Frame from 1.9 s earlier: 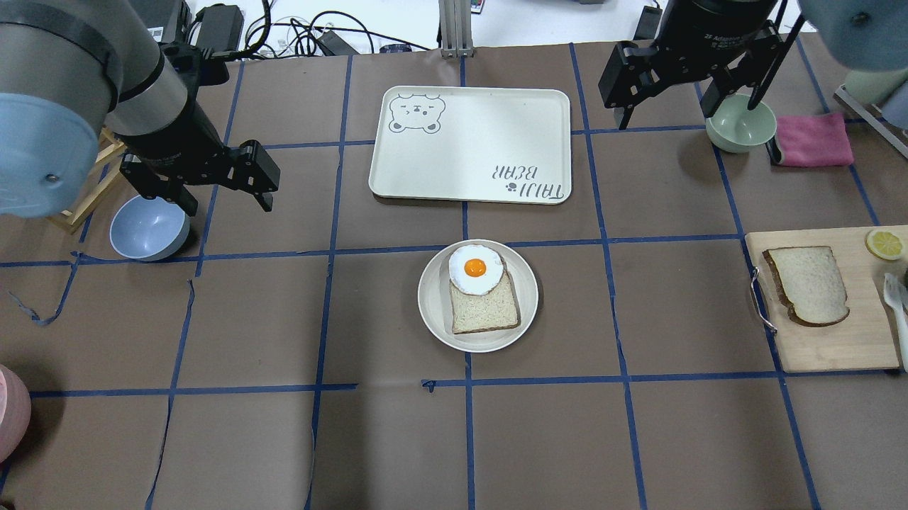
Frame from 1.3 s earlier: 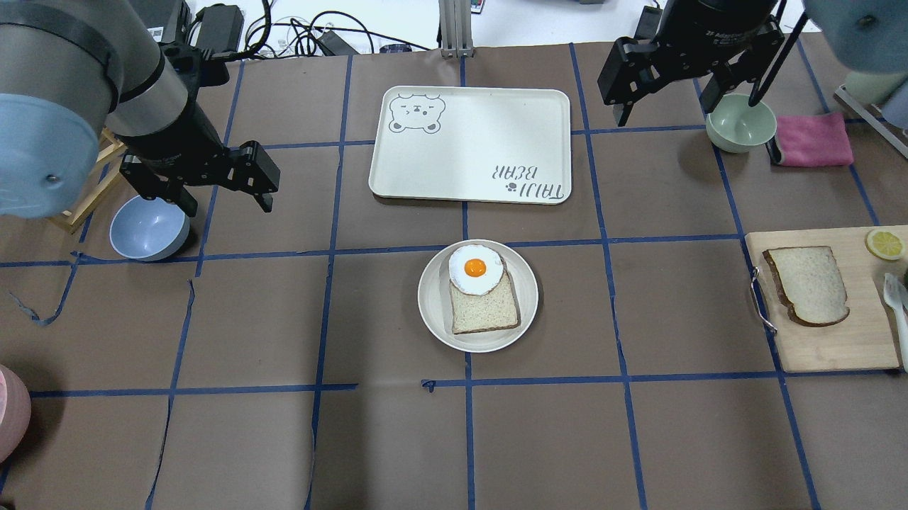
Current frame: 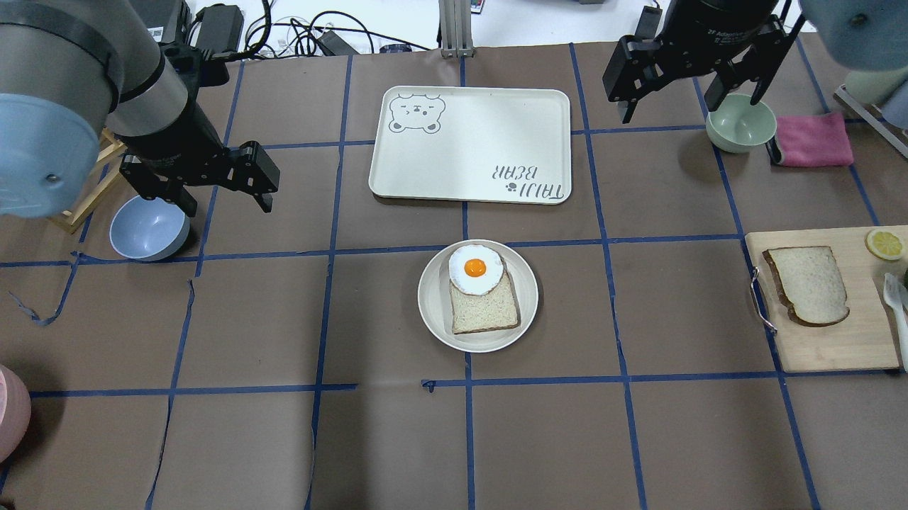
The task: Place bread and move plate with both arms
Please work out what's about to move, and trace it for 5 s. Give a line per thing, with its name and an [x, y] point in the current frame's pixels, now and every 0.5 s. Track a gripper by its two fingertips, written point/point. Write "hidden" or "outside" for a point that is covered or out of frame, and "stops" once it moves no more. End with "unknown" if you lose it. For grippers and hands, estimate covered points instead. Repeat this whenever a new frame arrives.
robot's right gripper: [626, 114]/[706, 105] [637, 112]/[717, 104] [695, 141]/[773, 138] [747, 170]/[821, 166] [764, 226]/[814, 223] [768, 254]/[801, 253] [767, 271]/[796, 269] [771, 282]/[794, 281] [778, 286]/[790, 285] [783, 288]/[785, 288] [791, 283]/[792, 283]

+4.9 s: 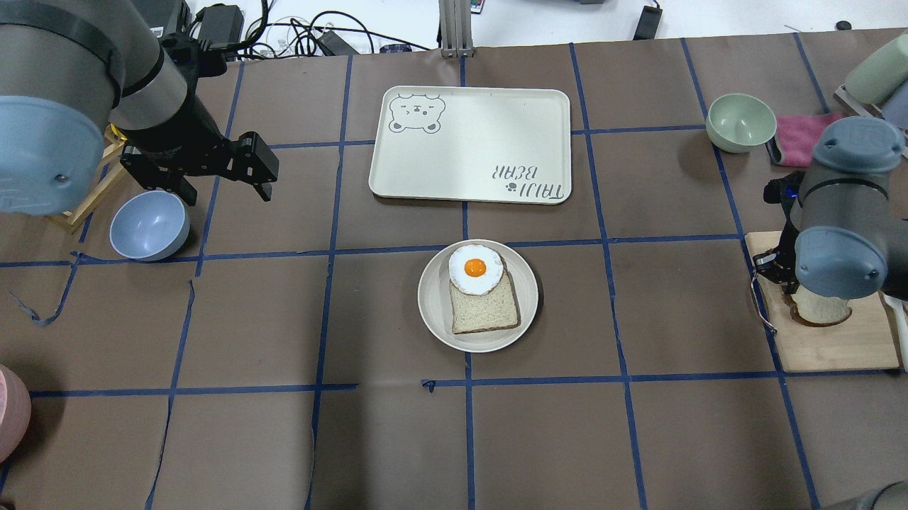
bread slice with dark crust: [813, 286] [811, 290] [744, 277] [611, 271] [527, 272] [496, 276] [489, 277] stops
robot's left gripper: [196, 200]/[265, 195] [196, 200]/[265, 196] [197, 201]/[266, 196] [197, 201]/[266, 196] [196, 201]/[265, 196] [196, 201]/[265, 196] [196, 201]/[264, 196] [196, 201]/[264, 196] [197, 200]/[265, 195] [212, 206]/[277, 201] [295, 216]/[351, 215]
robot's right gripper: [788, 285]/[789, 285] [798, 279]/[799, 279] [746, 244]/[748, 245] [595, 228]/[597, 228] [510, 251]/[511, 251] [482, 261]/[483, 261] [479, 266]/[480, 266] [460, 253]/[486, 252] [506, 206]/[567, 203] [592, 147]/[663, 141] [628, 123]/[703, 120]

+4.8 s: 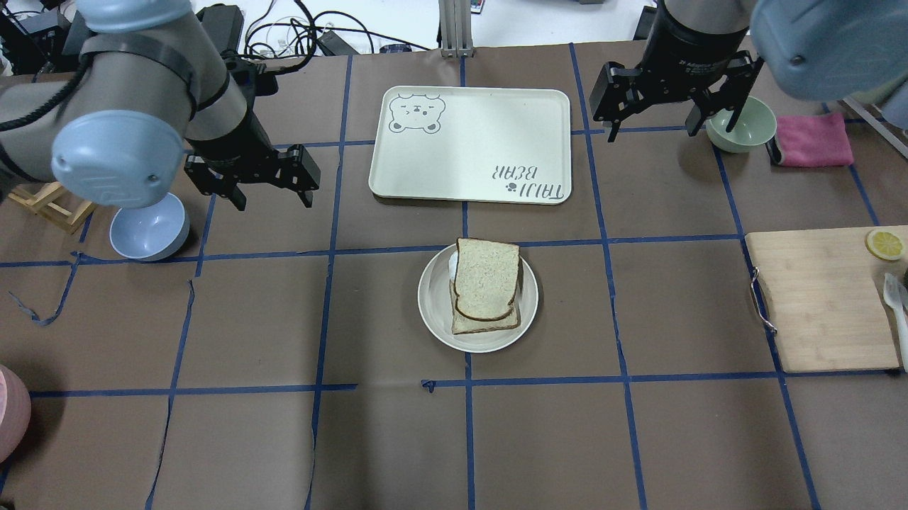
bread slice with dark crust: [487, 279] [487, 279] [487, 279] [486, 279] [478, 276] [488, 251] [483, 203] [478, 155] [475, 116] stops
round white plate: [478, 296] [478, 296] [478, 296] [478, 296] [474, 293] [478, 270] [473, 221] [468, 172] [465, 133] stops
pale square bread slice: [484, 300] [484, 300] [484, 300] [483, 300] [480, 298] [485, 273] [479, 226] [474, 178] [470, 140] stops
fried egg: [475, 269] [475, 269] [475, 269] [475, 269] [471, 266] [473, 242] [468, 195] [463, 149] [461, 112] stops
robot's left gripper: [246, 206]/[307, 202] [328, 233]/[381, 233] [374, 262]/[424, 264] [397, 280]/[434, 282] [416, 284]/[419, 284] [420, 257]/[423, 257] [403, 215]/[406, 215] [396, 160]/[398, 160] [409, 128]/[411, 128] [415, 124]/[417, 124] [398, 113]/[418, 110]
robot's right gripper: [613, 132]/[687, 128] [633, 120]/[709, 117] [635, 120]/[710, 116] [634, 122]/[709, 119] stops

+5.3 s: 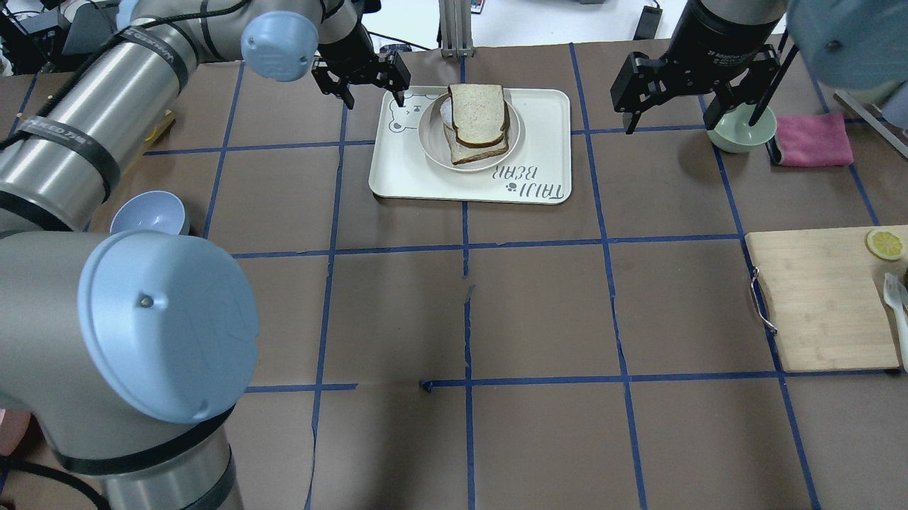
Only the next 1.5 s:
robot's left gripper: [353, 105]/[395, 103] [273, 103]/[331, 100] [230, 168]/[296, 163] [208, 202]/[277, 190]

